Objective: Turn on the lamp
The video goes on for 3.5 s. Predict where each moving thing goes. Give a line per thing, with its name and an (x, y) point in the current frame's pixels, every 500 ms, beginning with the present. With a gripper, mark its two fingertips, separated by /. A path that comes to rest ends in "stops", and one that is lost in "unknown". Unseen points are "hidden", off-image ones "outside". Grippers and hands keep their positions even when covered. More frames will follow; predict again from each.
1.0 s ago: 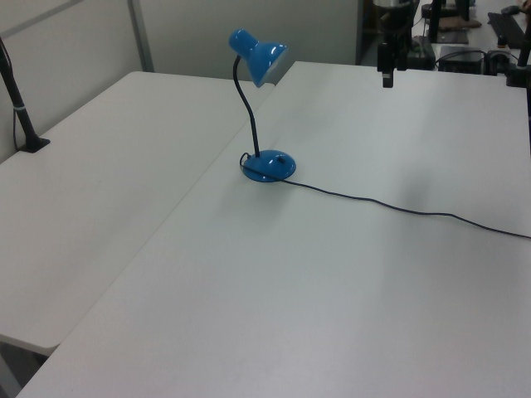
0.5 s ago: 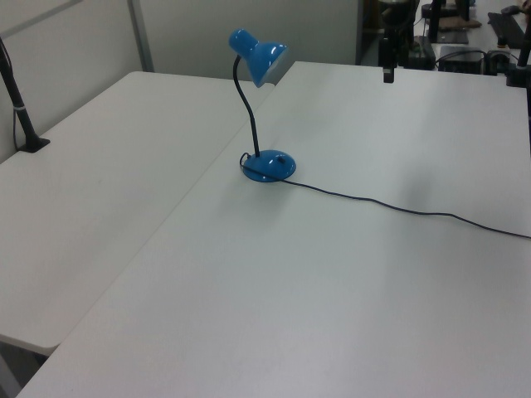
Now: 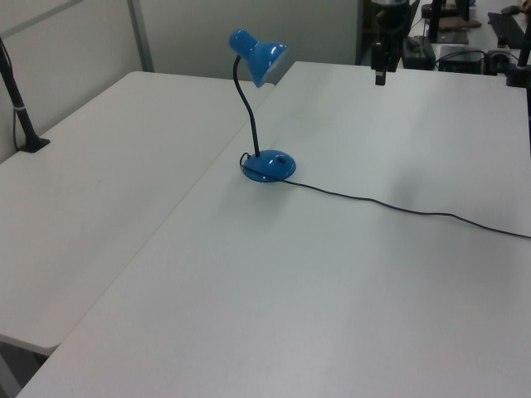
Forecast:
gripper: (391, 73)/(380, 85) (347, 103)/(347, 103) (308, 136)/(308, 136) (290, 147)/(289, 147) (282, 152)/(282, 152) (278, 156)/(278, 156) (279, 140)/(279, 140) (347, 114)/(346, 116)

